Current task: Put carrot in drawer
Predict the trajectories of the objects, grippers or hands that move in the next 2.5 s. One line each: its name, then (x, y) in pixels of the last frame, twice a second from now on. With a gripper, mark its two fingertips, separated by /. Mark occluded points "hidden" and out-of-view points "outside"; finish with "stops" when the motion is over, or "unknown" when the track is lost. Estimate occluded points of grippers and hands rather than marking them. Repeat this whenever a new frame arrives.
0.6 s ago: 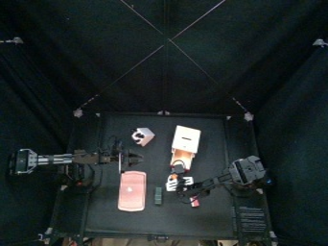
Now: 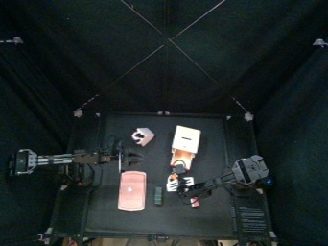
orange toy carrot: (174, 178) (174, 173) (176, 167) (179, 160) stops
robot's right gripper: (169, 181)/(177, 179) (170, 174)/(178, 171) (174, 162)/(182, 159) (175, 160)/(184, 158) stops

